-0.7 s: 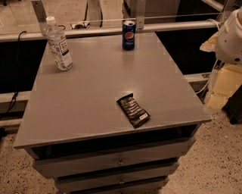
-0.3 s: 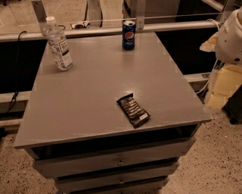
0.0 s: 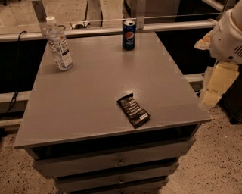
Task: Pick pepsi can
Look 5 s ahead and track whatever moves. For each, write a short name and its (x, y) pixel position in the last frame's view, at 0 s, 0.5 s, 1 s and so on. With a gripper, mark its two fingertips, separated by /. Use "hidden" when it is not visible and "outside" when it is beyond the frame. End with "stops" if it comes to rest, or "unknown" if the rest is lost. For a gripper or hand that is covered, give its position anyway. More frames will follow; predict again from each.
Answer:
blue Pepsi can: (129, 35) (129, 35) (129, 35) (129, 35) (129, 35) (129, 35) (129, 35) (129, 35) (126, 36) (124, 37) (123, 40)
robot gripper with yellow fingers: (203, 106)/(195, 46) (188, 89)/(187, 38) (170, 75)/(176, 33) (152, 62)/(166, 29) (139, 52)/(159, 27) (130, 47)/(150, 25) (123, 47)/(141, 27) (118, 46)/(134, 27) (117, 43)/(127, 29) (117, 41)/(122, 33) (117, 43)/(120, 35)

